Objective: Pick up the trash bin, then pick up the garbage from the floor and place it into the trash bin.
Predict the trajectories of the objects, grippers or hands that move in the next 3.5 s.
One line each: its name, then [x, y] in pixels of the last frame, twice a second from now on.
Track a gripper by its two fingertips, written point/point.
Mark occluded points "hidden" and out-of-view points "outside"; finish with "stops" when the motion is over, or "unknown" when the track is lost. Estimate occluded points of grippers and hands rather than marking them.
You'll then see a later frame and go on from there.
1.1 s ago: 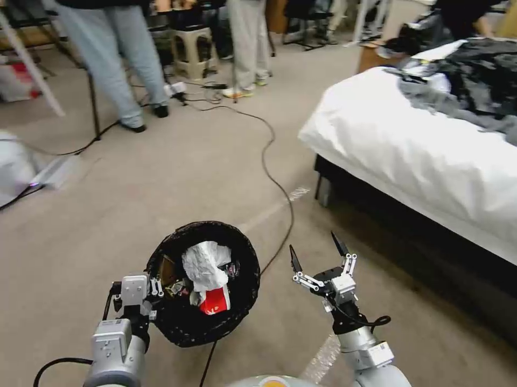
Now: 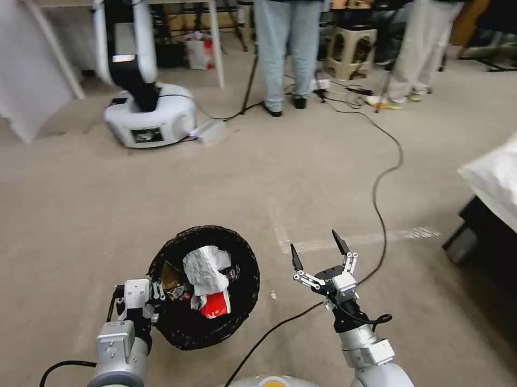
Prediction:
trash bin with black liner: [204, 288] [213, 293] [221, 314] [220, 307] [219, 301] stops
robot's left gripper: [156, 267]/[156, 267] [166, 272]/[166, 272] [177, 296]/[177, 296] [180, 297]/[180, 297] [183, 288]/[187, 287] [175, 281]/[197, 275] [152, 261]/[190, 256] [142, 253]/[187, 252]
robot's right gripper: [332, 232]/[292, 246] [330, 234]/[290, 248] [329, 232]/[289, 247] [321, 234]/[283, 251] [317, 239]/[279, 257] [312, 241]/[275, 260] [313, 242]/[275, 260] [333, 242]/[293, 251]

